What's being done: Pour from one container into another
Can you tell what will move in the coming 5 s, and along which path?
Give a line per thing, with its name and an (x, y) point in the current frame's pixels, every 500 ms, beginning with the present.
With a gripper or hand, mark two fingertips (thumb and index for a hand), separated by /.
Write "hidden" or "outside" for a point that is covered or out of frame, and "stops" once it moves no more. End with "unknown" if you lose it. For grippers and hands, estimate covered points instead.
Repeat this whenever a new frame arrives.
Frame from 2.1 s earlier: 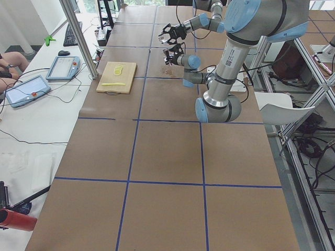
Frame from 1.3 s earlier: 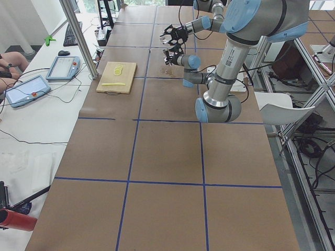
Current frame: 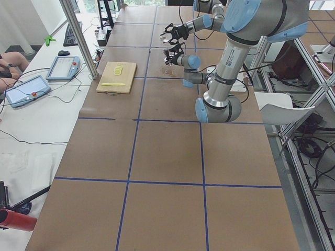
steel jigger: (167, 56) (167, 57) (166, 57) (166, 57) (159, 58) (152, 60) (145, 62) (138, 66) (132, 70) (129, 73) (129, 73)
small clear glass cup: (164, 39) (164, 36) (165, 34) (165, 31) (164, 30) (163, 30) (163, 30) (164, 32) (165, 34) (169, 38) (172, 41)
robot's left gripper: (165, 59)/(167, 58) (165, 59)/(167, 58) (165, 59)/(167, 58) (164, 59)/(166, 58) (159, 57)/(161, 56) (149, 61)/(151, 60) (140, 66)/(141, 65) (131, 73)/(132, 71) (127, 76)/(129, 74) stops
robot's right gripper: (163, 43)/(160, 37) (163, 43)/(160, 36) (163, 39)/(161, 33) (163, 35)/(161, 30) (163, 33)/(162, 28) (161, 34)/(161, 31) (158, 32)/(158, 28) (159, 34)/(159, 30) (160, 37)/(162, 33) (168, 41)/(169, 38) (170, 45)/(172, 42)

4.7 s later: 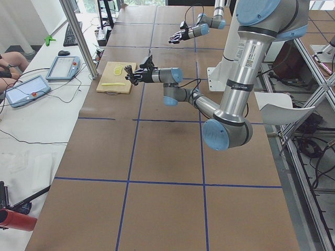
steel jigger: (129, 73) (129, 73) (129, 73) (129, 73) (129, 73) (130, 77) (131, 84) (133, 95) (135, 106) (139, 111) (143, 114)
robot's left gripper: (126, 78)/(128, 77) (126, 78)/(128, 77) (126, 78)/(128, 77) (126, 79)/(128, 77) (126, 78)/(128, 77) (127, 79)/(128, 77) (128, 90)/(129, 88) (129, 107)/(129, 104) (132, 113)/(132, 111) (133, 118)/(133, 115) (136, 123)/(136, 120)
robot's right gripper: (169, 43)/(171, 40) (171, 46)/(172, 43) (171, 46)/(172, 43) (171, 47)/(173, 42) (173, 45)/(175, 39) (178, 44)/(180, 37) (180, 37)/(181, 31) (178, 27)/(179, 23) (177, 26)/(179, 22) stops

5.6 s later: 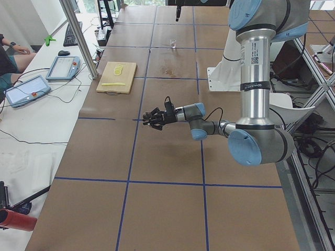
steel jigger: (148, 119) (150, 119) (153, 120) (155, 121) (156, 121) (156, 120) stops
person's right-side hand: (25, 53)/(30, 52) (28, 53)/(32, 52) (30, 52)/(34, 51) (32, 51)/(36, 51) outside outside outside outside outside (45, 30)/(53, 26) outside
person's left-side hand: outside outside outside (14, 83)/(12, 87) (13, 82)/(12, 86) (16, 75)/(16, 78) (18, 68)/(19, 70) outside outside outside outside
robot's left gripper: (143, 124)/(143, 121) (147, 122)/(146, 119) (149, 123)/(149, 121) (151, 126)/(150, 123) (151, 125)/(151, 122) (152, 124)/(152, 121) stops

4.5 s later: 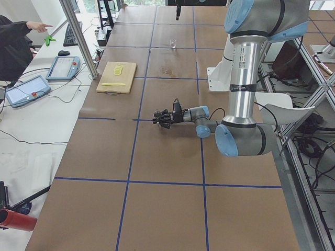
robot's left gripper: (153, 123)/(153, 120) (154, 122)/(154, 119) (154, 122)/(154, 119) (154, 122)/(154, 119) (154, 122)/(154, 119) (154, 123)/(154, 118) (154, 123)/(154, 118) (156, 126)/(155, 115) (156, 124)/(155, 113) stops

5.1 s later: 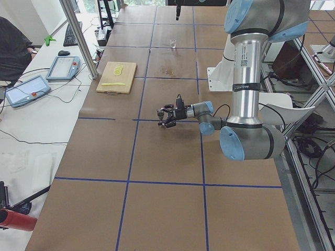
person's left-side hand: outside outside outside outside (15, 52)/(20, 55) (20, 46)/(25, 49) outside outside outside outside outside
robot's left gripper: (158, 124)/(158, 112) (161, 122)/(160, 111) (163, 124)/(163, 112) (167, 121)/(167, 109) (171, 116)/(172, 104) (177, 105)/(178, 93) (176, 96)/(178, 85) (166, 93)/(171, 83) (152, 100)/(160, 91) (143, 118)/(154, 108) (134, 139)/(146, 129)
robot's right gripper: (178, 22)/(178, 17) (178, 22)/(178, 17) (178, 21)/(178, 17) (178, 21)/(178, 17) (178, 21)/(178, 16) (178, 21)/(178, 16) (178, 21)/(177, 16) (178, 19)/(177, 15) (177, 18)/(177, 13) (176, 15)/(175, 11) (176, 10)/(174, 6)

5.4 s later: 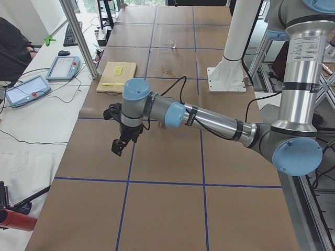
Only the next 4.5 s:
person's right-side hand: outside (35, 40)/(45, 38) (39, 39)/(48, 38) (45, 38)/(52, 39) (51, 37)/(56, 39) stops
robot's left gripper: (120, 155)/(134, 143) (126, 177)/(138, 161) (132, 186)/(143, 169) (132, 187)/(143, 170) (140, 190)/(148, 172) (142, 189)/(149, 171) stops

